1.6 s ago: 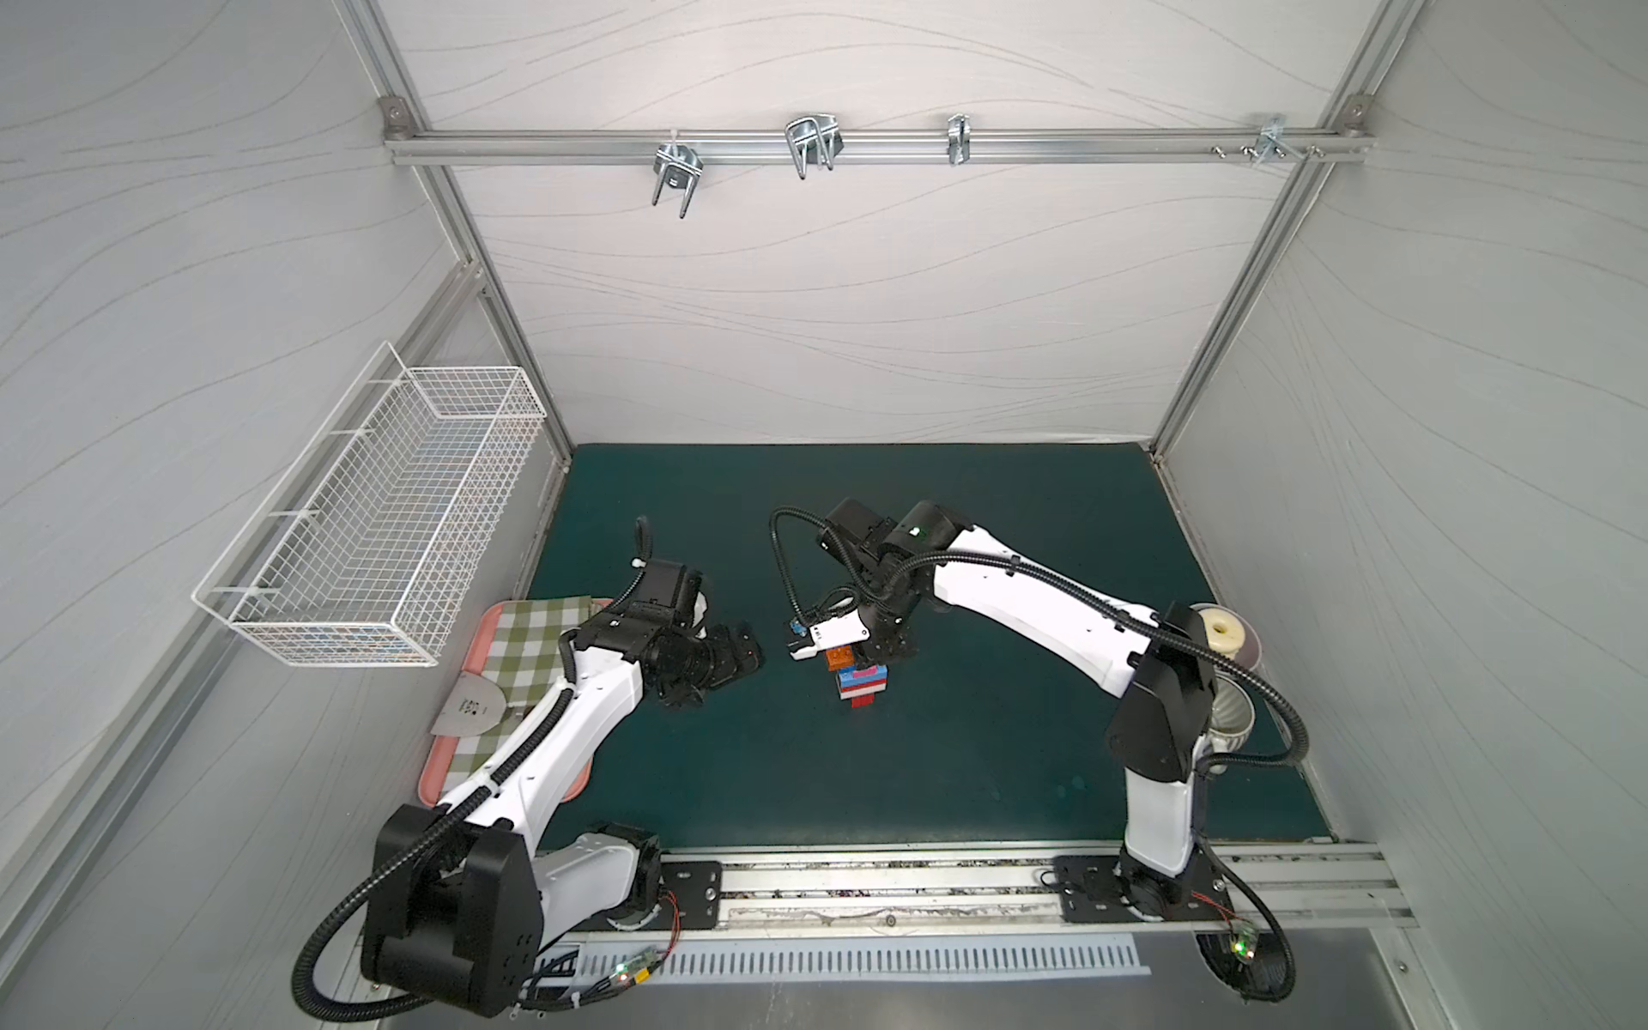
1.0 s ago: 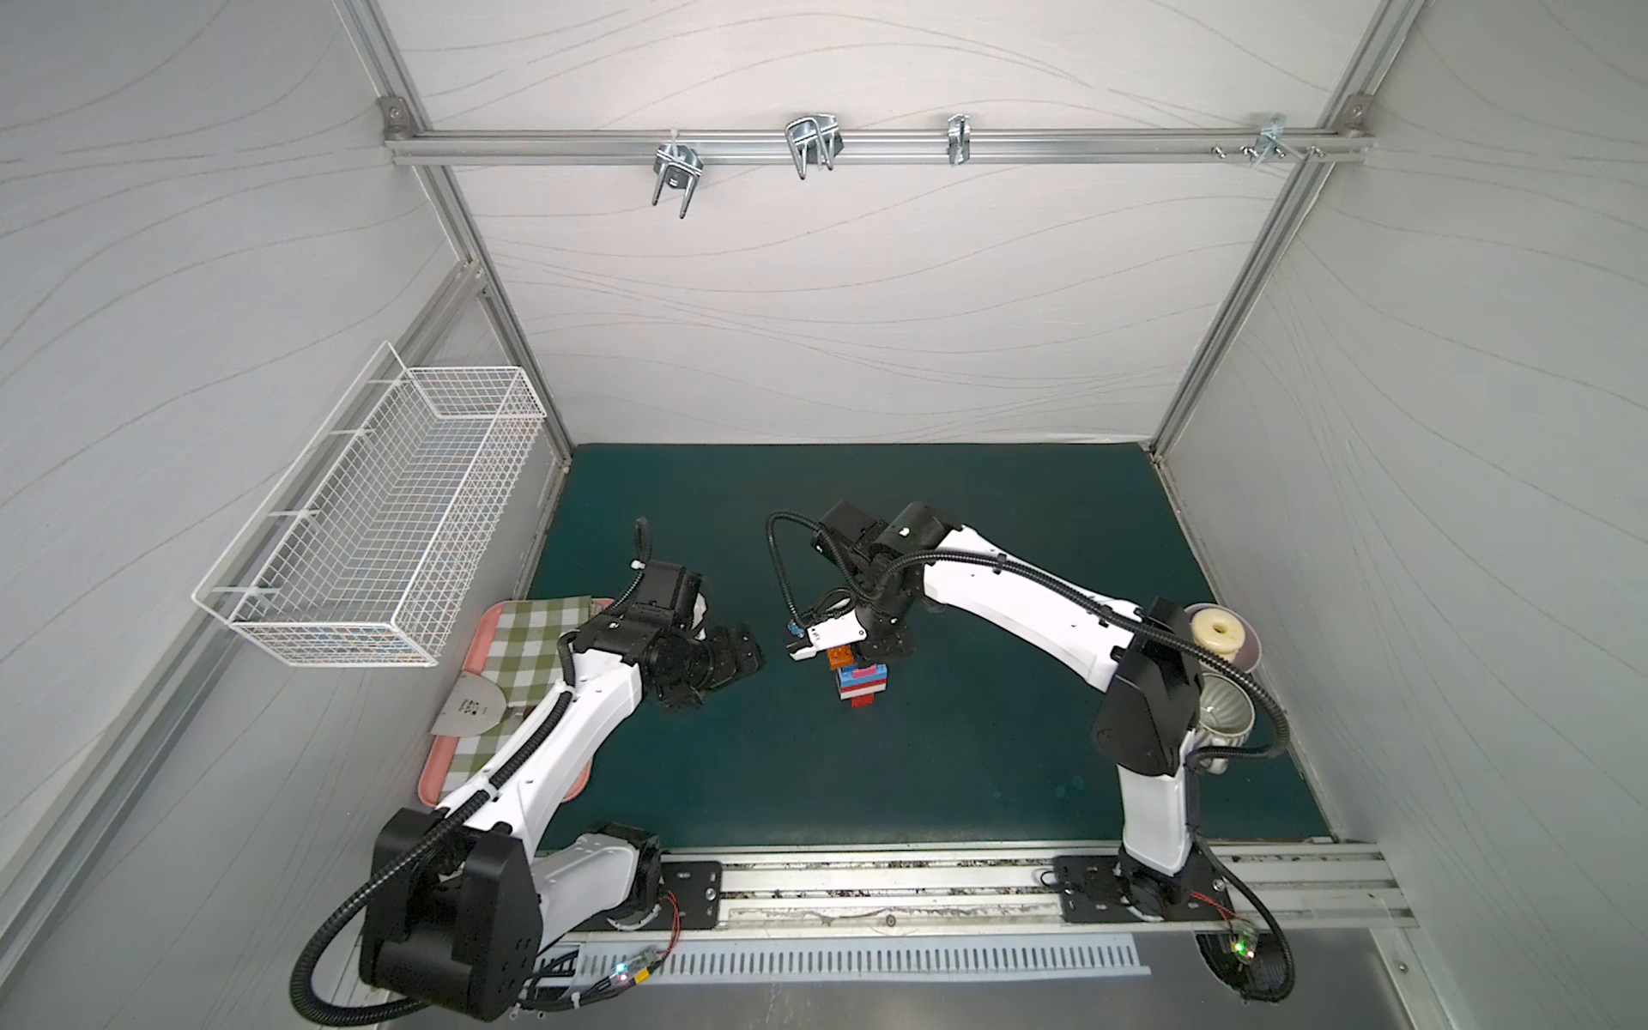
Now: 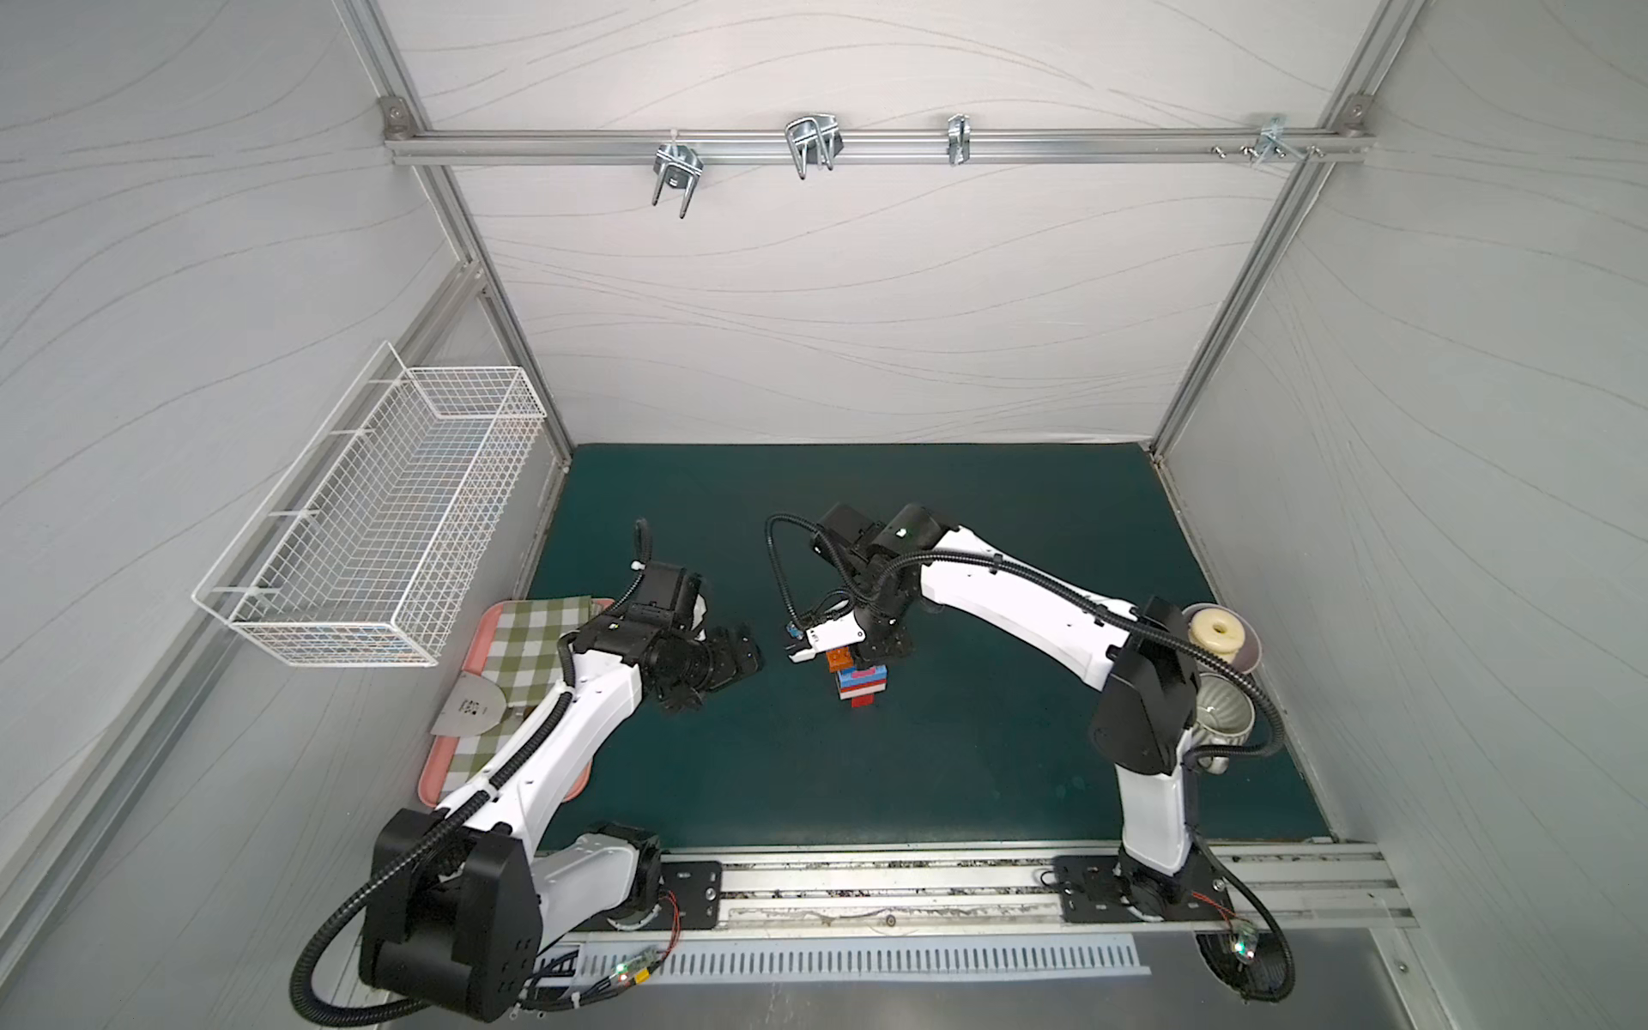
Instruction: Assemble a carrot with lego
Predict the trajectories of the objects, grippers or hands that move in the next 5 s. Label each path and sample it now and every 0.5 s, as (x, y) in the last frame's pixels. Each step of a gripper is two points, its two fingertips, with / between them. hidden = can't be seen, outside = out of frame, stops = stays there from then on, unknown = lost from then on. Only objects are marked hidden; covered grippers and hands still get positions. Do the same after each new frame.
right gripper: (886, 659)/(881, 636) (884, 659)/(879, 636) (883, 660)/(878, 637) (883, 662)/(878, 639) (883, 662)/(878, 639) (882, 665)/(877, 641) (875, 681)/(870, 653) (873, 675)/(870, 649) (894, 659)/(899, 641) (917, 677)/(927, 664) (886, 682)/(896, 664)

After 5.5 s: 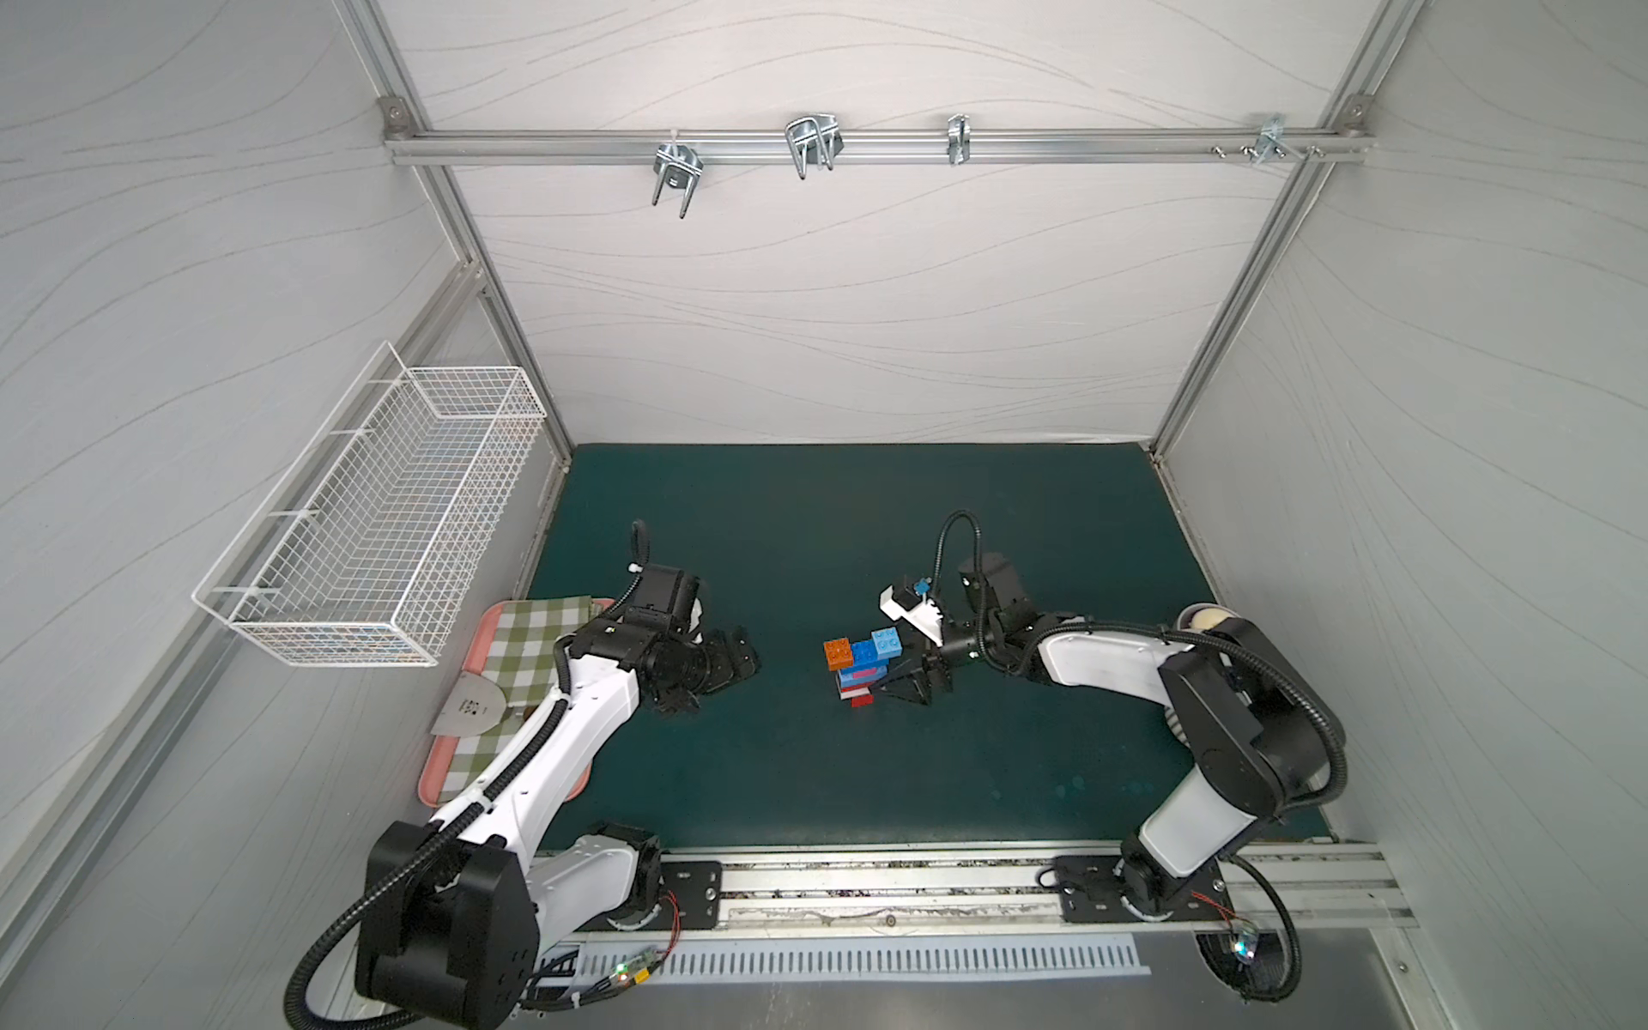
multicolored lego assembly: (863, 667) (863, 667) (863, 667) (860, 664) (858, 661) (871, 655) (889, 664) (904, 685) (911, 696) stops
right gripper: (870, 688)/(886, 667) (865, 690)/(881, 669) (863, 690)/(878, 669) (857, 685)/(873, 667) (856, 677)/(871, 660) (868, 665)/(881, 649) (890, 661)/(897, 645) (903, 677)/(906, 660) (908, 688)/(911, 670) (912, 689)/(915, 671) (929, 680)/(933, 662)

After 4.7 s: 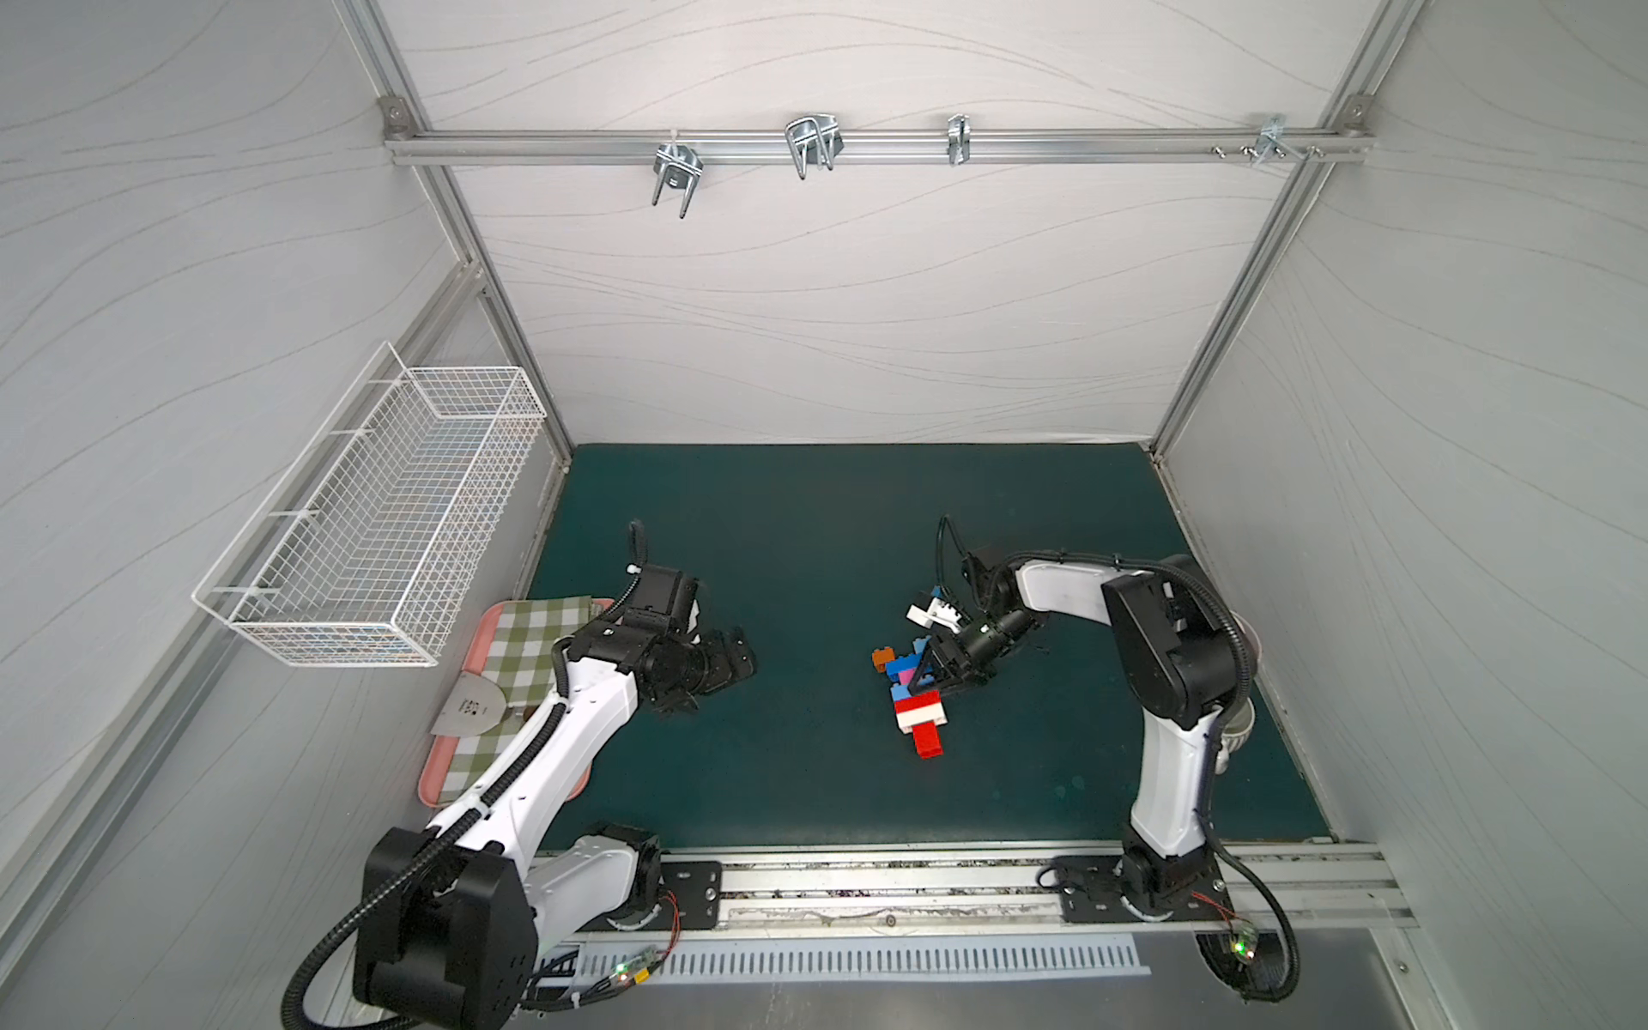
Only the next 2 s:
left gripper: (754, 667)/(742, 631) (754, 660)/(742, 624) (725, 625)/(718, 585) (708, 624)/(703, 593) (707, 620)/(702, 592)
right gripper: (914, 688)/(917, 669) (938, 675)/(943, 657) (991, 609)/(989, 597) (1022, 609)/(1018, 589) (1026, 613)/(1018, 588)

